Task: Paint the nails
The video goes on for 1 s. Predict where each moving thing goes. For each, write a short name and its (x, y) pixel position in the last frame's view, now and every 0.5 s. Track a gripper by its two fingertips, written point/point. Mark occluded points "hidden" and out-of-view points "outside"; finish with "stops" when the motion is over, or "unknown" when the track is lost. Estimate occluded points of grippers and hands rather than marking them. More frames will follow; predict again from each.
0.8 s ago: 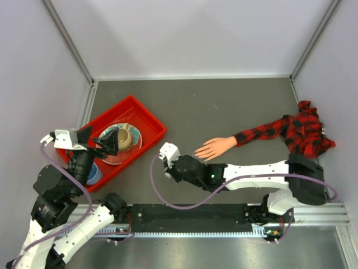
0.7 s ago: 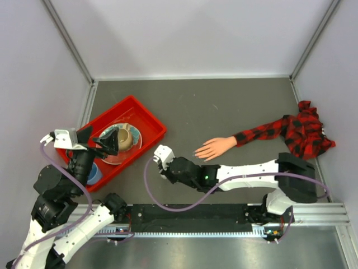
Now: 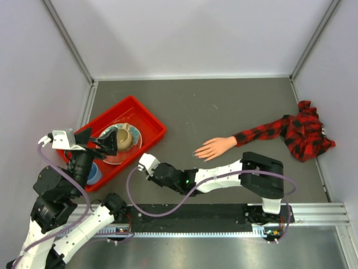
robot's left gripper: (92, 127)/(115, 127) (90, 130)/(113, 130) (99, 124)/(122, 126)
robot's right gripper: (152, 172)/(152, 171) (149, 176)/(154, 169) (155, 157)/(168, 142)

